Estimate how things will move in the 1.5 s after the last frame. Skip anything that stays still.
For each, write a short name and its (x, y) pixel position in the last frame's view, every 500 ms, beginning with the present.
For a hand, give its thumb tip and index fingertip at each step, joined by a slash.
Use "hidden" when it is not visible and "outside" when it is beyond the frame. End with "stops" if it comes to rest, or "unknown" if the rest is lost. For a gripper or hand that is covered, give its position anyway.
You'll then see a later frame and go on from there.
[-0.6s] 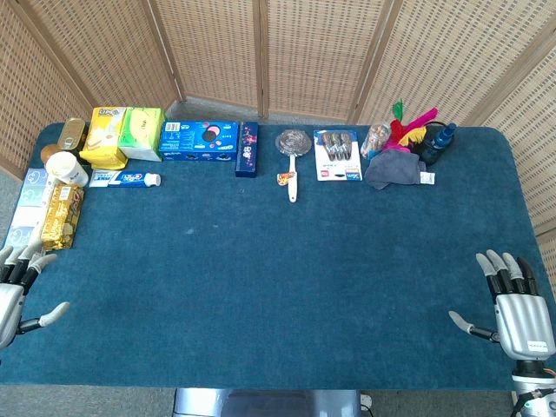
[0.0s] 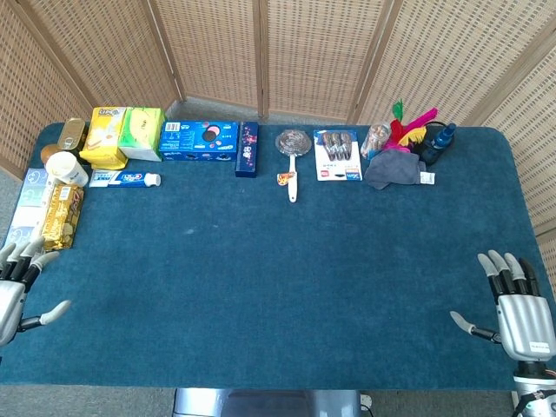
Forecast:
left robot hand: (70, 302)/(59, 254) (88, 284)/(65, 263) (141, 275)/(113, 250) (177, 275)/(162, 250)

